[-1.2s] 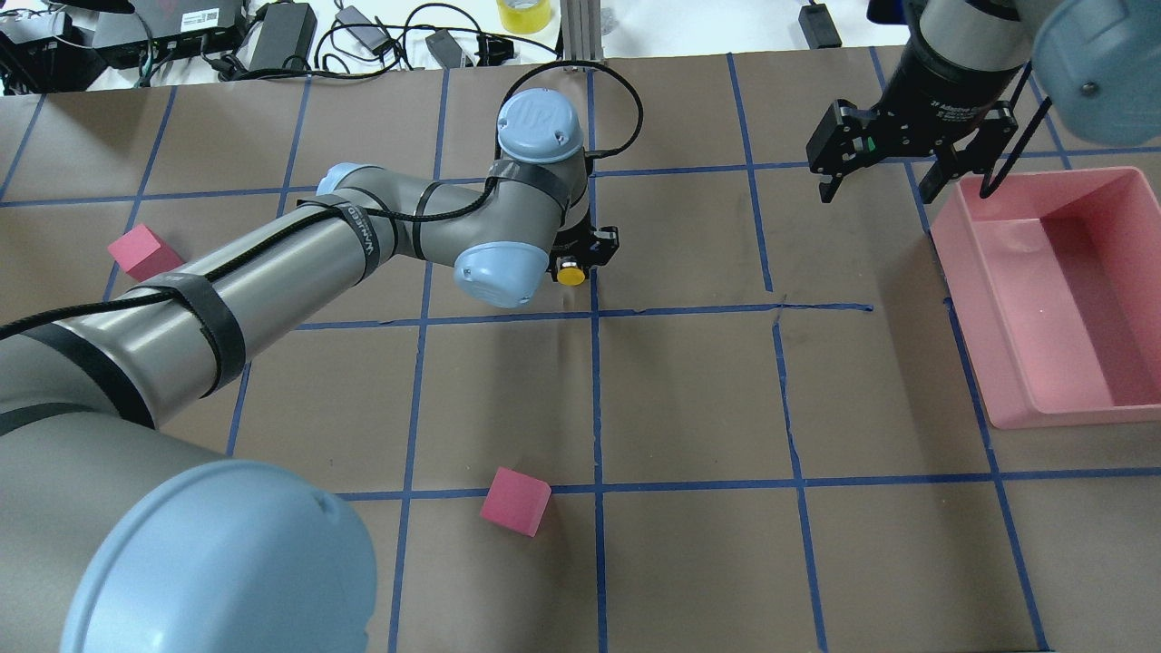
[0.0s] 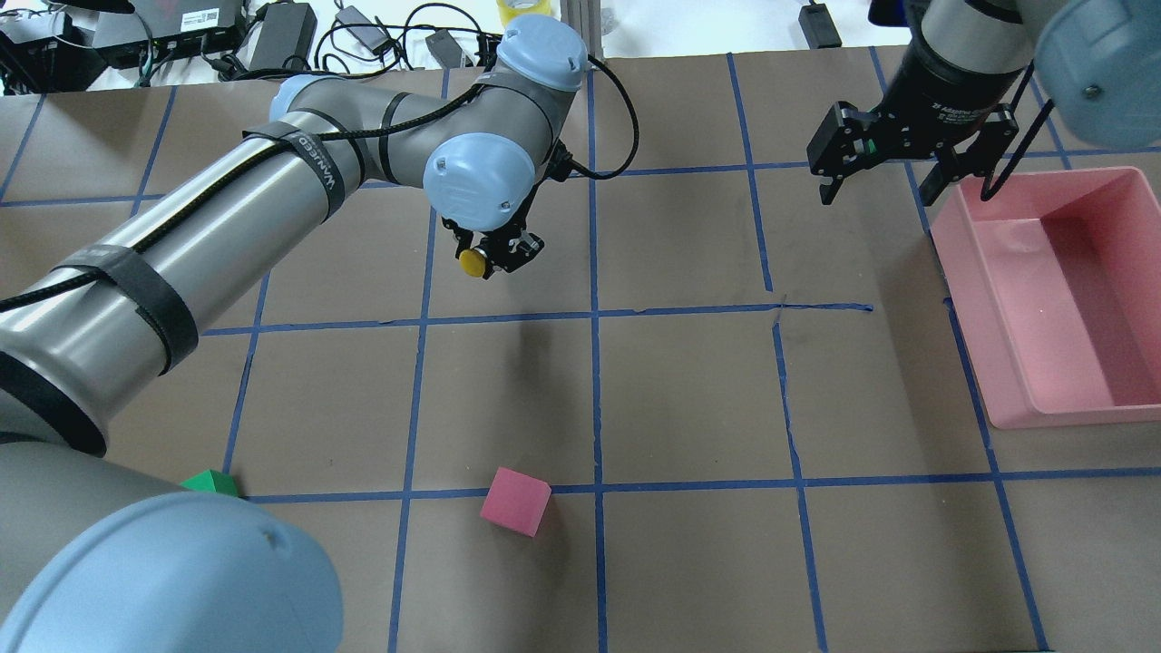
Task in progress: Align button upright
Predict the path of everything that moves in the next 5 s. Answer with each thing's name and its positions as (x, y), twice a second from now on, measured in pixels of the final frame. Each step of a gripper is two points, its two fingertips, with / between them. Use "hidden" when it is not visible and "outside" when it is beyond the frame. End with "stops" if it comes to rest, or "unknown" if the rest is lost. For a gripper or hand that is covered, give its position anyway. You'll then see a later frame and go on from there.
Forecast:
yellow-capped black push button: (479, 258) (443, 268) (407, 278) hidden hidden hidden hidden hidden hidden hidden hidden
robot's left gripper: (451, 232)/(475, 250) (395, 228)/(408, 255) (376, 236)/(383, 264) (346, 221)/(341, 249) (346, 200)/(337, 226) (355, 204)/(346, 230) (360, 218)/(351, 243) (362, 223)/(354, 247) (362, 223)/(354, 248) (366, 220)/(358, 245) (418, 227)/(408, 252)

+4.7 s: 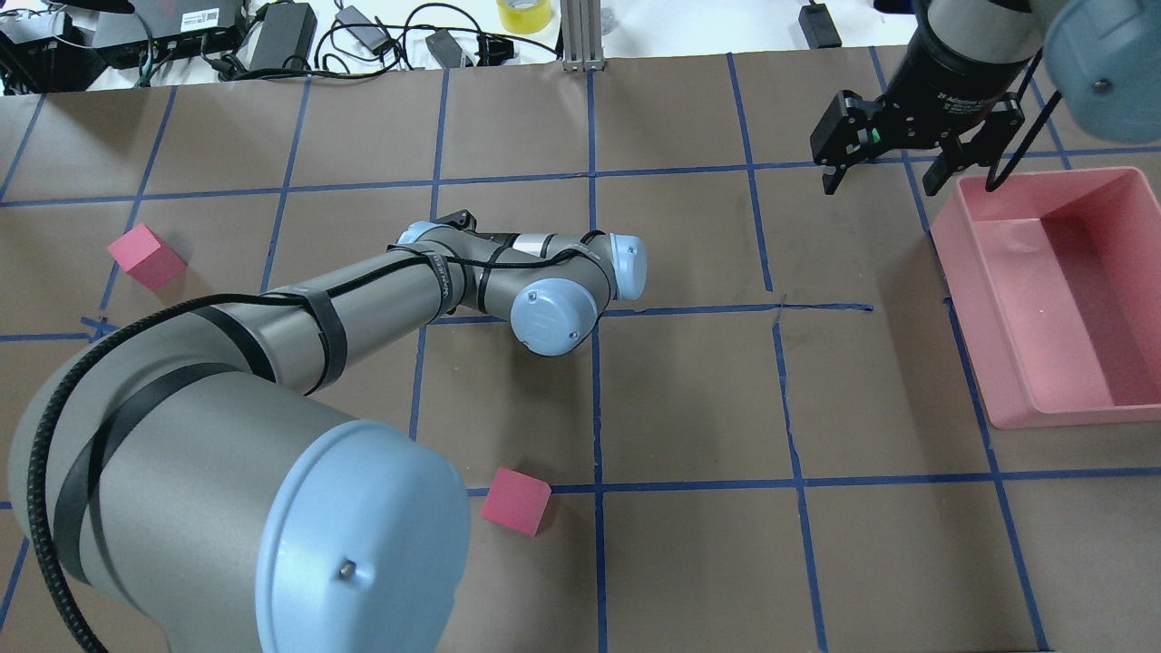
robot's left gripper: (380, 221)/(371, 246) (441, 234)/(431, 259) (471, 250)/(460, 275) (474, 251)/(464, 277) (482, 238)/(466, 280) (483, 204)/(465, 265) (396, 151)/(395, 220) (323, 99)/(354, 171) (309, 93)/(386, 151) (276, 154)/(376, 160) (235, 161)/(339, 157)

